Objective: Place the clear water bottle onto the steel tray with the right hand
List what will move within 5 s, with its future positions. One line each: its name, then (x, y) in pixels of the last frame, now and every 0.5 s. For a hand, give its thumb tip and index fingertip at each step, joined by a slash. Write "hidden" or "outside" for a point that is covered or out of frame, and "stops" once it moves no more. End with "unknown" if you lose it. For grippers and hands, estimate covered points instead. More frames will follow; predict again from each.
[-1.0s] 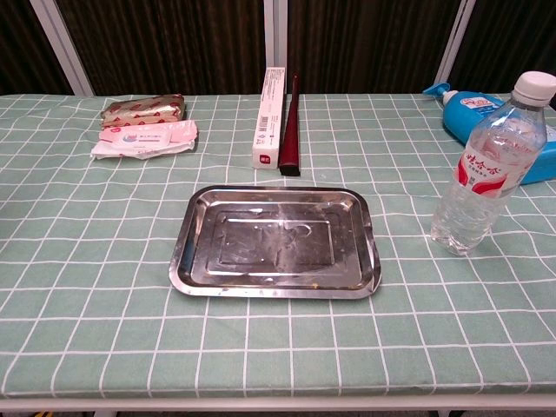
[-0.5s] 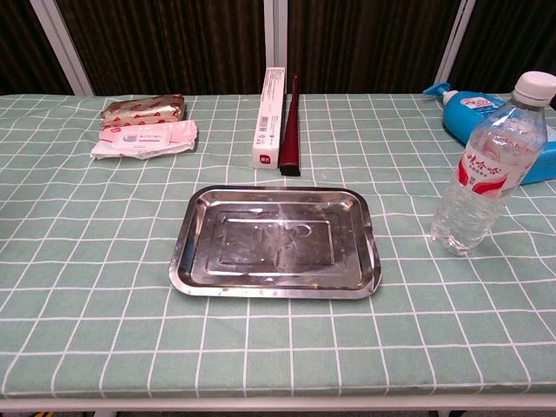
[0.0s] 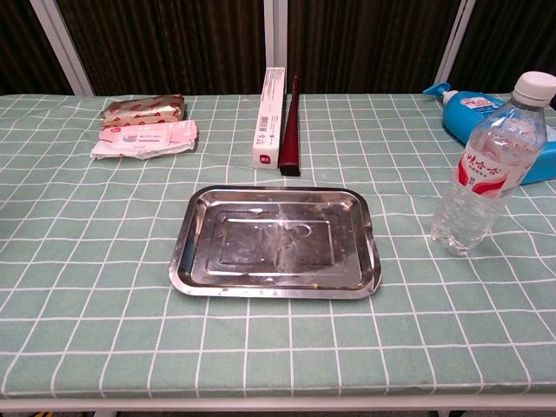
clear water bottle: (491, 169) (491, 169) (491, 169) (491, 166) (476, 141) (437, 90) (501, 64) (462, 68) (442, 98) (434, 82) (355, 112)
right robot hand: outside (523, 196)/(513, 113) (494, 195)/(483, 111) (466, 187)/(454, 134) (444, 158)/(438, 140) (401, 105)/(405, 85) (467, 86)/(471, 63) (426, 89)/(430, 67) (403, 116)/(409, 94) (395, 99)/(401, 78) (318, 135)/(323, 113)

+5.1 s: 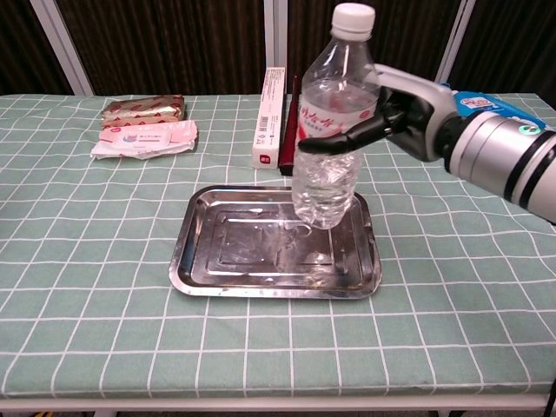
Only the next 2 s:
clear water bottle: (335, 121) (306, 167) (304, 179) stops
right robot hand: (299, 145)/(304, 123) (273, 195)/(277, 161) (300, 217)/(272, 145) (390, 215)/(340, 122) outside

